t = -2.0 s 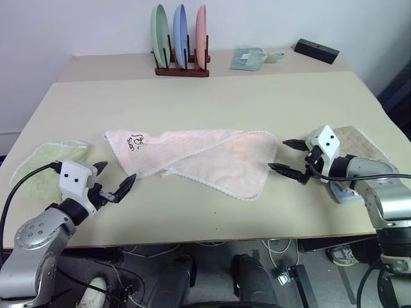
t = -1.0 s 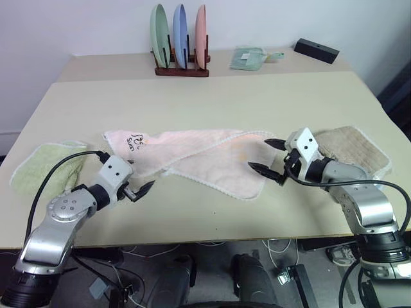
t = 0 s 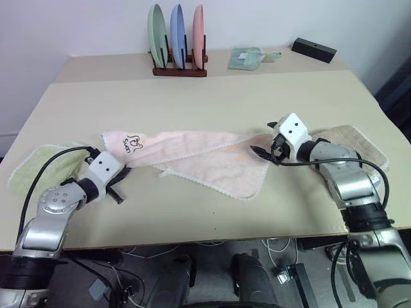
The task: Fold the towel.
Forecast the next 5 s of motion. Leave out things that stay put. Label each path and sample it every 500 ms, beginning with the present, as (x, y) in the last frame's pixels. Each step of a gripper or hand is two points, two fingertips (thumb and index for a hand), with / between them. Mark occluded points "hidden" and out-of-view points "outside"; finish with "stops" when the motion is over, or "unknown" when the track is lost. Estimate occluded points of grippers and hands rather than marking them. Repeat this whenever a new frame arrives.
pink towel: (198, 158) (194, 158) (191, 130) (182, 89) (186, 127) (187, 143) (187, 153) (187, 153) (187, 153) (187, 153) (204, 149)
left gripper: (128, 165)/(131, 168) (125, 167)/(128, 170) (115, 104)/(118, 107) (89, 89)/(93, 92) (99, 132)/(103, 135) (106, 143)/(110, 145) (104, 146)/(112, 149) (77, 130)/(105, 138) (187, 157)/(204, 179) (193, 166)/(209, 187) (196, 170)/(213, 191)
right gripper: (267, 124)/(250, 146) (260, 128)/(258, 133) (271, 87)/(270, 90) (271, 78)/(269, 81) (263, 118)/(261, 121) (256, 123)/(255, 126) (258, 121)/(254, 129) (284, 100)/(266, 124) (265, 171)/(247, 175) (254, 141)/(254, 146) (283, 137)/(282, 141)
human hand: outside outside outside outside outside outside outside outside outside (398, 88)/(394, 91) (390, 90)/(384, 91)

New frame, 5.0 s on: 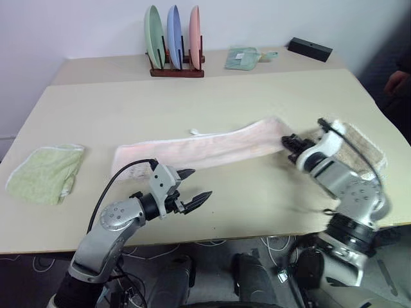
pink towel: (204, 149) (203, 153) (198, 154) (199, 155) (200, 155) (202, 155) (203, 155) (187, 153) (177, 154) (182, 157) (183, 157)
left gripper: (196, 170)/(213, 191) (202, 170)/(218, 191) (202, 176)/(218, 198) (179, 174)/(197, 191) (168, 168)/(183, 182) (160, 159)/(168, 169) (149, 156)/(152, 160) (135, 141)/(138, 144) (146, 133)/(154, 138) (185, 153)/(202, 167) (159, 139)/(168, 144)
right gripper: (283, 137)/(282, 141) (236, 151)/(235, 155) (216, 158)/(215, 162) (229, 136)/(226, 139) (226, 132)/(221, 141) (219, 128)/(211, 147) (213, 126)/(202, 153) (216, 127)/(205, 154) (222, 128)/(209, 154) (226, 130)/(213, 154) (213, 128)/(209, 136)

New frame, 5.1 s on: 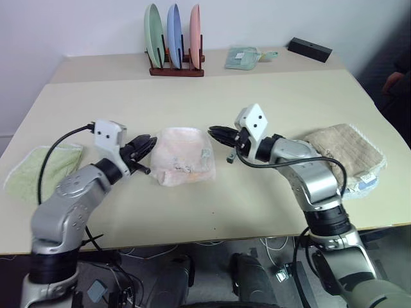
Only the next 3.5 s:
pink towel: (183, 157) (183, 162) (185, 160) (189, 159) (191, 152) (145, 126) (72, 154) (74, 156)
left gripper: (150, 135)/(157, 137) (175, 150)/(180, 152) (160, 157)/(173, 155) (153, 162)/(169, 157) (178, 151)/(179, 147) (134, 129)/(133, 124) (57, 163)/(54, 156) (20, 149)/(14, 123)
right gripper: (209, 128)/(207, 132) (195, 155)/(193, 158) (222, 147)/(214, 161) (251, 140)/(235, 165) (259, 140)/(242, 165) (257, 139)/(239, 165) (251, 140)/(236, 165) (250, 139)/(235, 164)
human hand: (388, 90)/(383, 92) (384, 89)/(379, 90) (389, 90)/(383, 92) (394, 93)/(388, 94) (401, 97)/(395, 99) stops

